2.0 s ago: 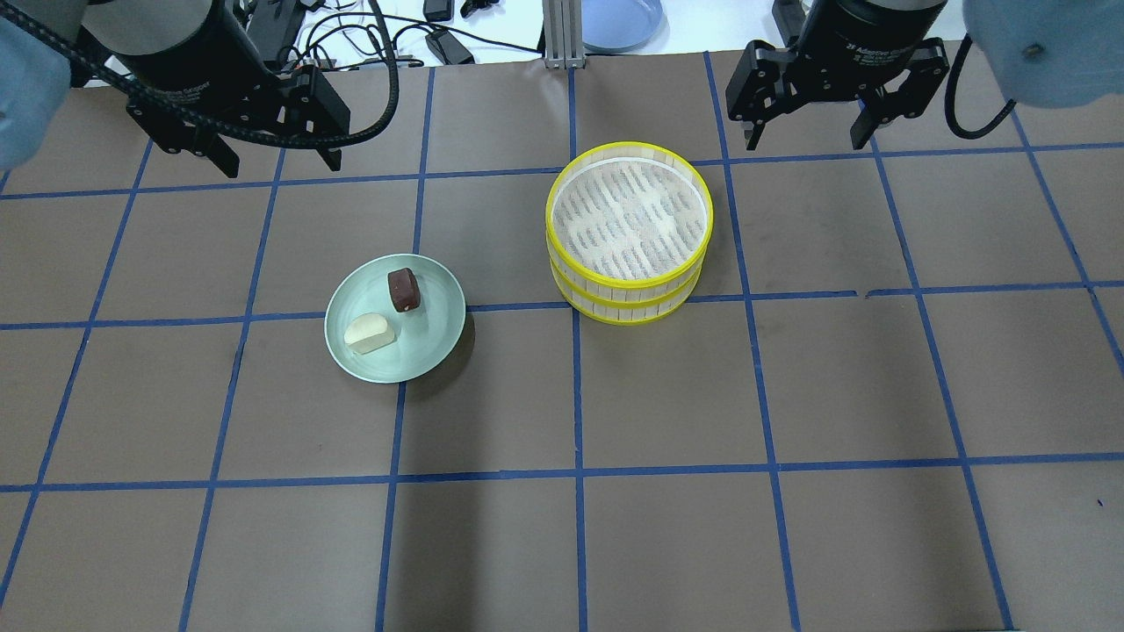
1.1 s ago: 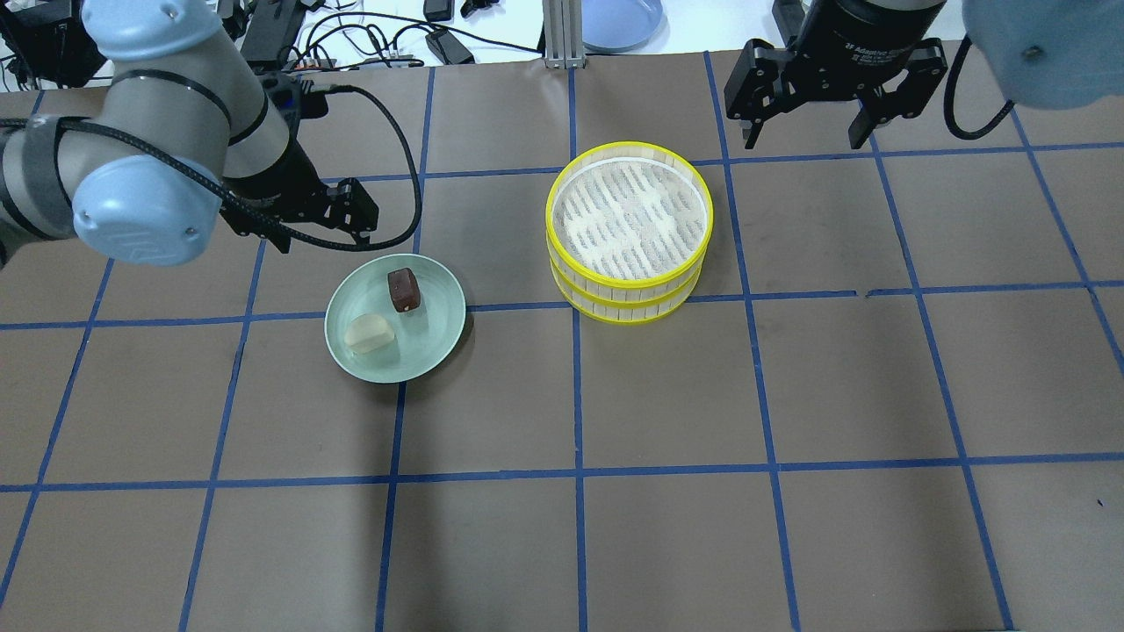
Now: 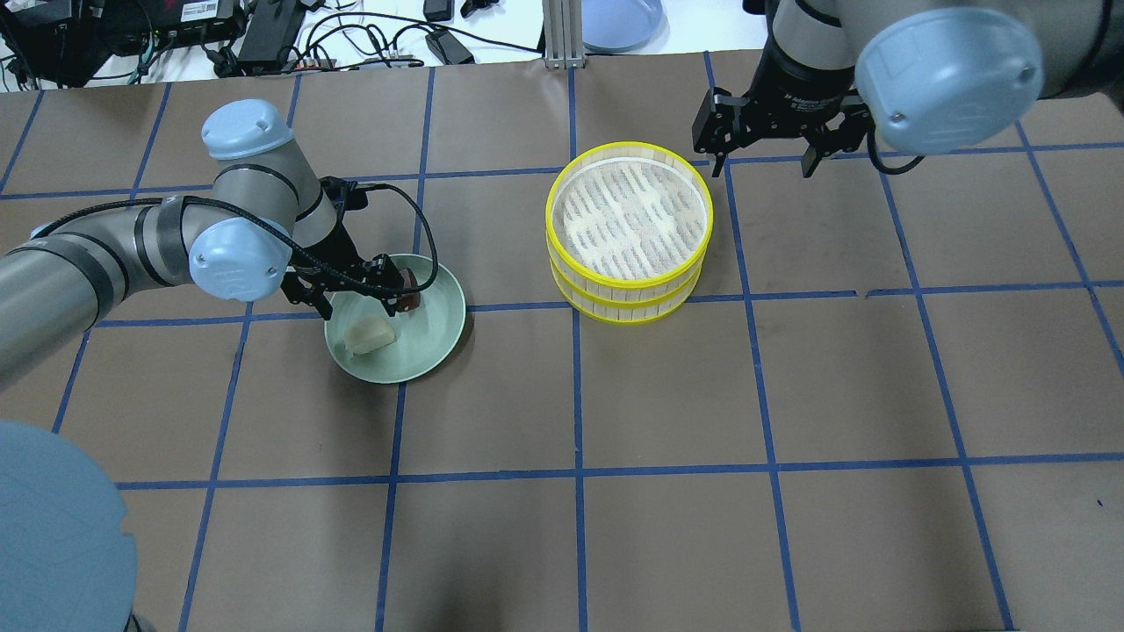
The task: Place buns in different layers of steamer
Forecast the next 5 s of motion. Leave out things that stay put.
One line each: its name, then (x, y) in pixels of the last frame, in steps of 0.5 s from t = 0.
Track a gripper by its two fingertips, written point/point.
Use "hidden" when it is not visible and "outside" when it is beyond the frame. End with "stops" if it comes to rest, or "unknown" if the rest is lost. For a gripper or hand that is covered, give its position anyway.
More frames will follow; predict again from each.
white bun: (369, 334) (369, 334) (369, 334) (361, 330) (347, 303) (347, 258) (429, 232) (539, 234) (557, 245) (575, 256) (581, 260)
yellow-rimmed steamer tier: (629, 221) (629, 221) (629, 221) (636, 221) (679, 212) (762, 203) (827, 209) (839, 213) (839, 216) (838, 218) (819, 219)
robot's left gripper: (335, 315)/(392, 311) (336, 325)/(395, 321) (342, 334)/(393, 330) (360, 330)/(377, 329) (340, 307)/(347, 307) (337, 253)/(345, 252) (425, 227)/(432, 226) (557, 230)/(563, 227) (609, 236)/(616, 234) (606, 240)/(628, 233) (585, 242)/(645, 221)
robot's right gripper: (719, 169)/(803, 170) (694, 190)/(760, 191) (692, 212)/(743, 213) (716, 215)/(722, 215) (744, 208)/(750, 208) (855, 193)/(862, 193) (927, 195)/(933, 194) (932, 197)/(939, 197) (931, 200)/(937, 200) stops

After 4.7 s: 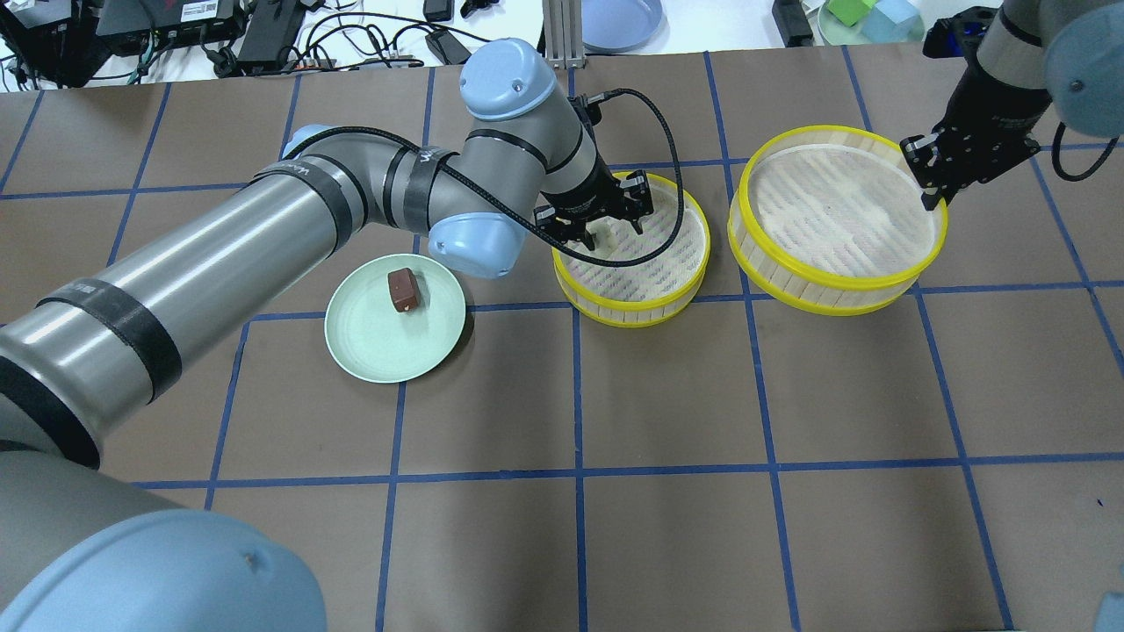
brown bun: (404, 290) (404, 290) (404, 290) (404, 290) (404, 290) (404, 290) (404, 290) (402, 287) (398, 256) (421, 199) (513, 178)
yellow-rimmed steamer tier: (838, 219) (809, 218) (756, 216) (659, 213) (634, 219) stops
robot's left gripper: (597, 242)/(636, 228) (580, 238)/(642, 218) (490, 220)/(551, 204) (372, 277)/(430, 269) (365, 307)/(422, 298) (372, 288)/(418, 278) (383, 288)/(427, 276) (391, 292)/(418, 285) (392, 255)/(400, 253) (412, 183)/(419, 181) (512, 164)/(518, 162)
robot's right gripper: (928, 203)/(935, 203) (918, 205)/(925, 204) (843, 205)/(850, 205) (738, 209)/(744, 210) (714, 217)/(719, 217) (714, 220)/(720, 220) (707, 221)/(729, 222) (694, 190)/(759, 193) (719, 157)/(809, 161) (734, 149)/(835, 152) (736, 172)/(832, 173)

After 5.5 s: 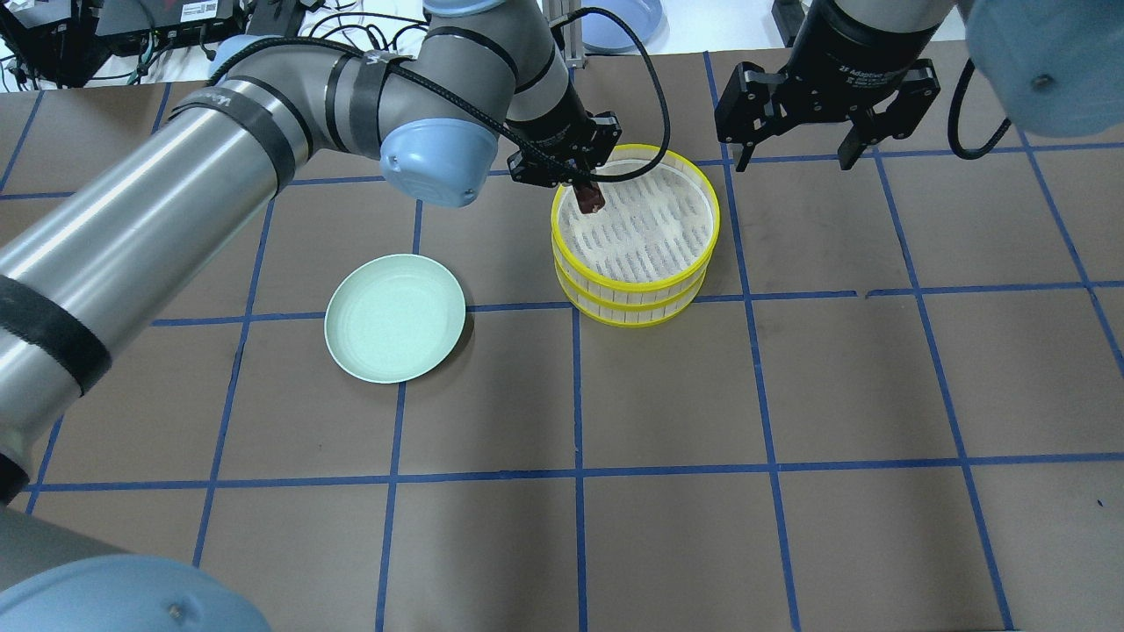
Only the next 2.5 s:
brown bun: (587, 191) (588, 219) (596, 222) (604, 220) stops
robot's left gripper: (584, 187)/(589, 185) (582, 204)/(615, 189) (550, 199)/(616, 175) (421, 167)/(493, 154) (291, 166)/(375, 154) (254, 192)/(344, 182)

